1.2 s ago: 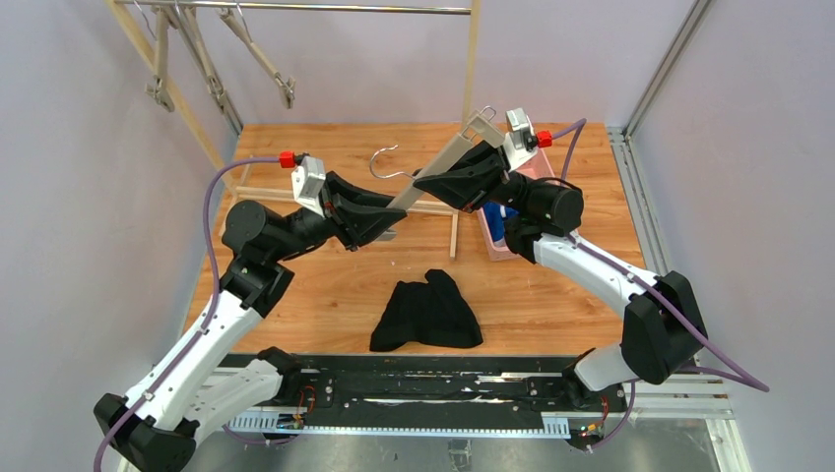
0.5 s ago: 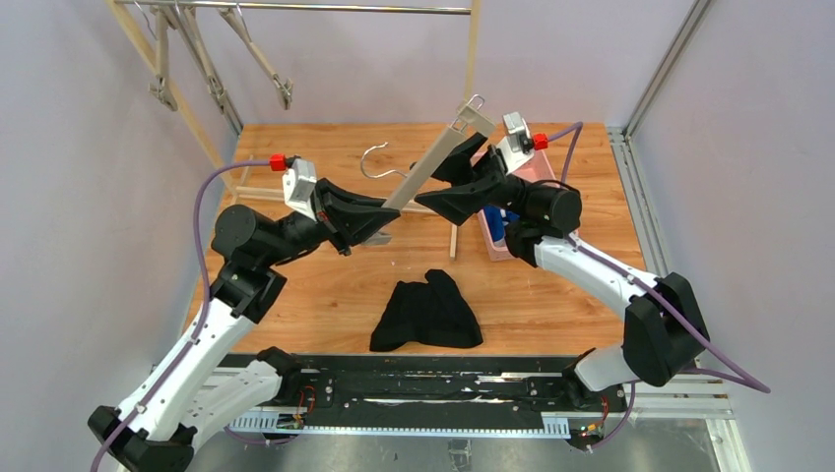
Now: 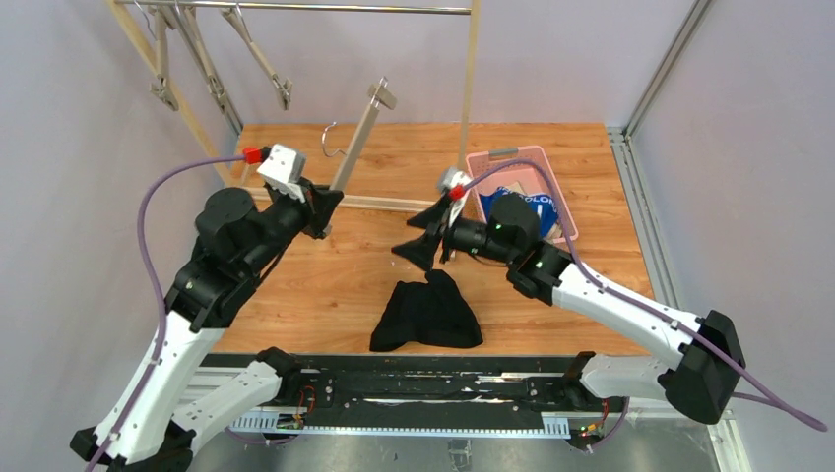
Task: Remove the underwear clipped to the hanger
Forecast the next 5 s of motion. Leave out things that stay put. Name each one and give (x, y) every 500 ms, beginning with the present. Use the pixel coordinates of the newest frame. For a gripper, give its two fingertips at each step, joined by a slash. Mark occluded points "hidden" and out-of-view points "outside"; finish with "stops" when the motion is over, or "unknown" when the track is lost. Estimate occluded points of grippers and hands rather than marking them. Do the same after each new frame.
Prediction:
wooden clip hanger: (354, 151) (355, 154) (357, 154) (359, 155) (355, 124) (351, 85) (339, 61) (335, 55) (332, 49) (325, 50) (326, 59)
black underwear: (427, 314) (427, 314) (423, 317) (420, 320) (447, 286) (481, 242) (563, 196) (560, 191) (557, 185) (550, 179) (535, 180)
robot's left gripper: (342, 191)/(343, 191) (346, 183)/(347, 183) (350, 180)/(351, 180) (349, 182)/(350, 182) (355, 156)/(356, 156) (346, 116)/(347, 116) (330, 93)/(331, 93) (318, 80)/(319, 80) (324, 72)/(325, 72) (310, 81)/(353, 80) (285, 98)/(332, 98)
robot's right gripper: (393, 247)/(407, 222) (424, 329)/(438, 303) (417, 333)/(432, 305) (410, 333)/(419, 315) (414, 323)/(415, 322) (490, 226)/(492, 225) (567, 156)/(569, 156) (567, 149)/(568, 148) (568, 148)/(570, 148) (564, 145)/(565, 145) (544, 149)/(545, 148)

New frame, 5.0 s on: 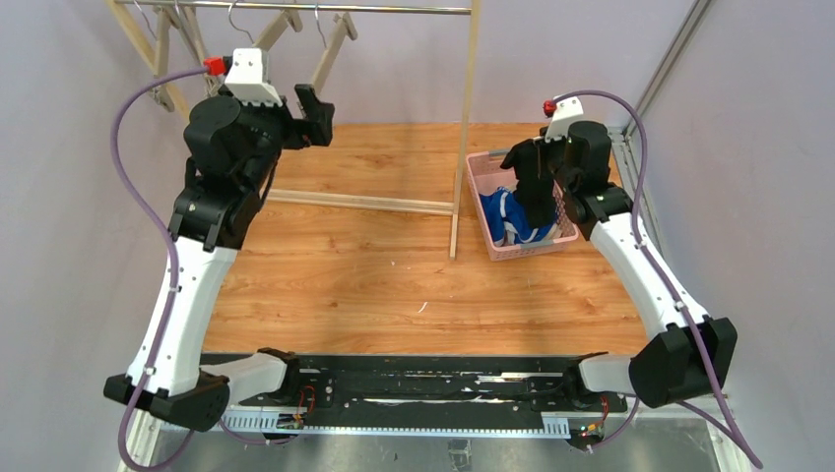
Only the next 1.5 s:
black underwear: (534, 180) (524, 199) stops
robot's left gripper: (284, 102)/(330, 103) (287, 146)/(332, 152) (262, 184)/(309, 187) (260, 222)/(305, 222)
robot's right gripper: (543, 149)/(544, 149) (509, 183)/(534, 177) (517, 160)/(549, 152) (575, 200)/(616, 201)

